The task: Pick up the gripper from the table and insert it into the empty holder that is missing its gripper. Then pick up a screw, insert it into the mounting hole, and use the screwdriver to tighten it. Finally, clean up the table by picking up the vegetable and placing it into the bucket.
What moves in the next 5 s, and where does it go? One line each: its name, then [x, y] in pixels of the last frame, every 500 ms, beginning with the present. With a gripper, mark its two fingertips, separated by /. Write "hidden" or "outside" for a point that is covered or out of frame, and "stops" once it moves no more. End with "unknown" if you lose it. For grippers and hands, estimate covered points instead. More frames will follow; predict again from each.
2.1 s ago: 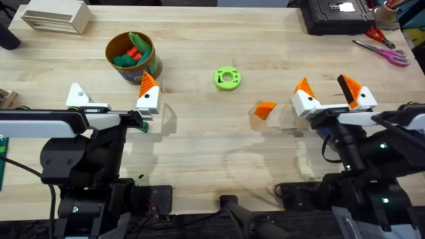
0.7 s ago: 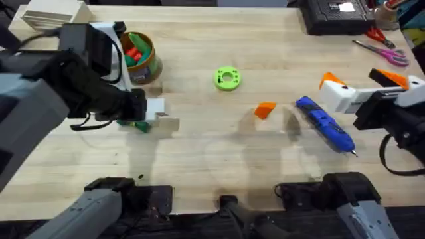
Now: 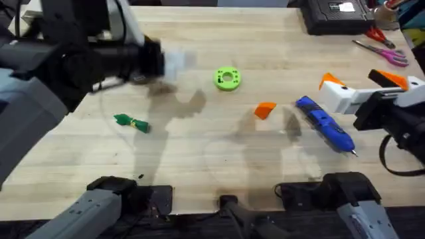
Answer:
robot's left gripper: [162, 53]/[193, 54] [176, 23]/[209, 24] [182, 53]/[218, 80] [196, 86]/[224, 119] [199, 96]/[224, 125] stops
robot's right gripper: [331, 76]/[374, 74] [331, 77]/[373, 74] [331, 77]/[373, 75] [331, 77]/[373, 75] [331, 77]/[373, 75] [331, 77]/[373, 75] [327, 80]/[368, 78] [288, 103]/[315, 98] [271, 120]/[295, 100] [262, 117]/[280, 101] [266, 113]/[276, 104]

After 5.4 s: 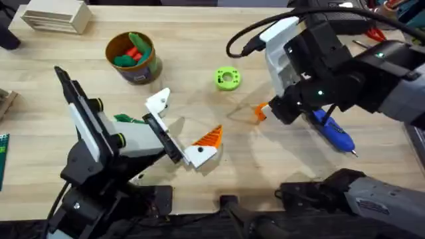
orange gripper finger: [264, 112] [253, 85] [221, 93] [192, 106] [181, 104] [174, 101] [169, 99] [173, 101] [177, 103] stops
robot's left gripper: [199, 96]/[224, 125] [199, 96]/[224, 125] [199, 96]/[224, 125] [201, 98]/[226, 127] [199, 96]/[224, 124] [200, 98]/[225, 125] [192, 93]/[219, 116] [202, 100]/[226, 128] stops
robot's right gripper: [271, 108]/[271, 108] [298, 74]/[298, 74] [238, 92]/[238, 92] [206, 100]/[206, 100] [196, 100]/[196, 100] [187, 97]/[187, 97] [177, 92]/[178, 93] [170, 86]/[179, 100] [199, 35]/[209, 52] [213, 70]/[232, 65] [218, 78]/[226, 75]

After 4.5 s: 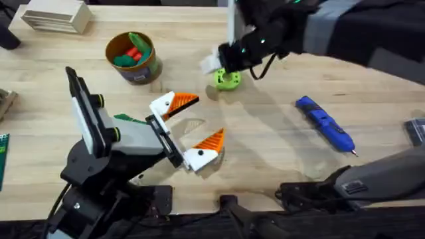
robot's right gripper: [213, 70]/[232, 65] [218, 78]/[226, 75] [222, 80]/[222, 80] [223, 74]/[223, 74] [218, 68]/[218, 68] [179, 91]/[179, 91] [168, 96]/[168, 96] [168, 96]/[168, 96] [167, 98]/[167, 98] [168, 99]/[168, 99] [174, 102]/[174, 102]

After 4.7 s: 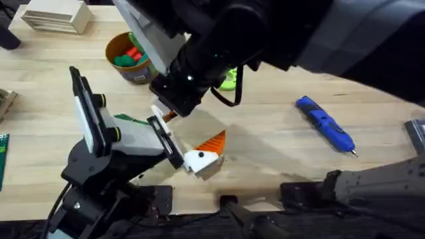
robot's right gripper: [171, 100]/[171, 100] [173, 102]/[173, 102] [170, 100]/[170, 100] [177, 105]/[177, 105] [173, 103]/[173, 103] [172, 103]/[172, 103] [171, 101]/[171, 101] [173, 102]/[173, 102] [171, 102]/[171, 102] [166, 107]/[181, 90] [167, 94]/[190, 68]

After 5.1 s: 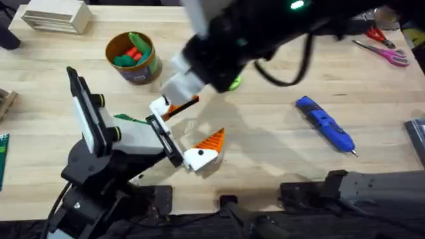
orange gripper finger: [180, 104] [180, 104] [180, 104] [186, 110] [193, 118] stops
small black screw: [165, 100] [165, 100] [165, 100] [171, 108] [178, 119] stops
blue electric screwdriver: [326, 125] [326, 125] [326, 125] [326, 125] [326, 125] [326, 125] [326, 125] [325, 127] [330, 100] [336, 68] [330, 42]
robot's left gripper: [203, 100]/[227, 129] [203, 100]/[227, 129] [203, 100]/[227, 129] [214, 114]/[214, 114] stops
robot's right gripper: [179, 85]/[204, 59] [243, 85]/[271, 66] [266, 142]/[283, 117] [261, 149]/[277, 124] [265, 142]/[292, 120] [309, 110]/[348, 96] [312, 123]/[341, 106] [306, 119]/[327, 106] [315, 112]/[315, 112] [350, 74]/[350, 74] [327, 12]/[327, 12]

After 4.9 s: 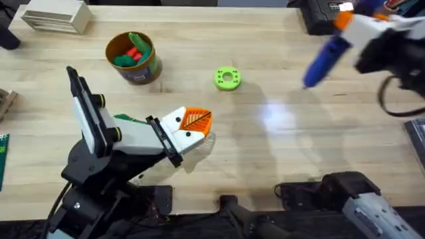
blue electric screwdriver: [341, 41] [289, 43] [237, 46] [185, 48] [183, 50] [183, 52] [183, 53] [184, 54] [185, 56] [187, 41] hidden
robot's right gripper: [353, 13]/[353, 13] outside [169, 16]/[169, 16] [175, 18]/[175, 18] [174, 20]/[174, 20] [174, 24]/[174, 24] [174, 26]/[174, 26] [175, 27]/[175, 27] [176, 29]/[176, 29] outside [211, 17]/[211, 17]

